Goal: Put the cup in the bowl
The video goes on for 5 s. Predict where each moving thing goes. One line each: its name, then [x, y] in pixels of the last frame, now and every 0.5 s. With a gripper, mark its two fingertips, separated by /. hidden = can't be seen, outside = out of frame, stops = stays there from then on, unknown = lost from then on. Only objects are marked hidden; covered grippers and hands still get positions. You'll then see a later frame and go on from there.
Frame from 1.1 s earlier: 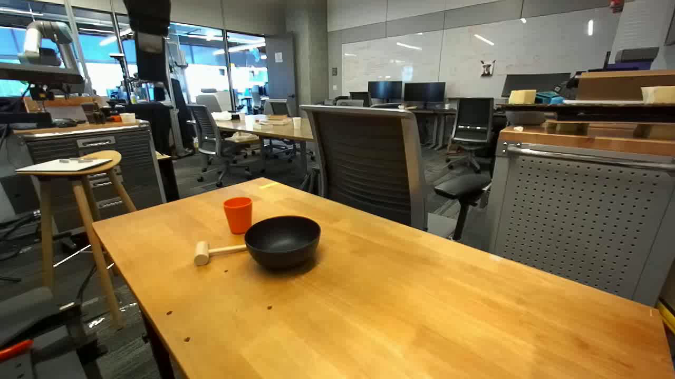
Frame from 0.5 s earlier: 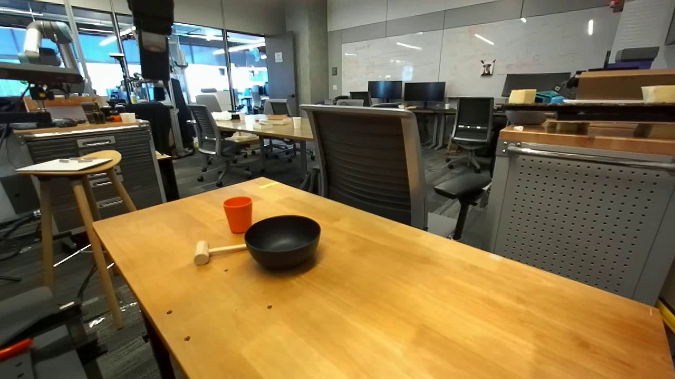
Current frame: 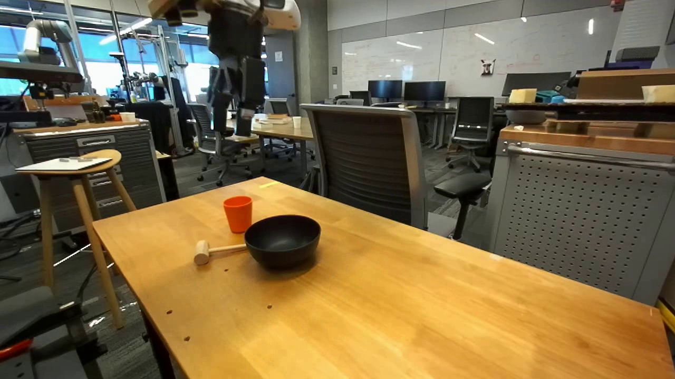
orange cup: [238, 215] [238, 215] [238, 215] [238, 215] [238, 215] [240, 214] [242, 215] [274, 195] [305, 187] [283, 217] [275, 235]
gripper: [243, 136]/[220, 133] [278, 172]/[251, 169] [279, 194]/[254, 190] [273, 196]/[248, 191] [268, 210]/[244, 204] [260, 217]/[247, 213] [253, 213]/[251, 212] [280, 195]/[278, 195] [317, 176]/[316, 176] [290, 215]/[289, 214] [286, 231]/[282, 228]

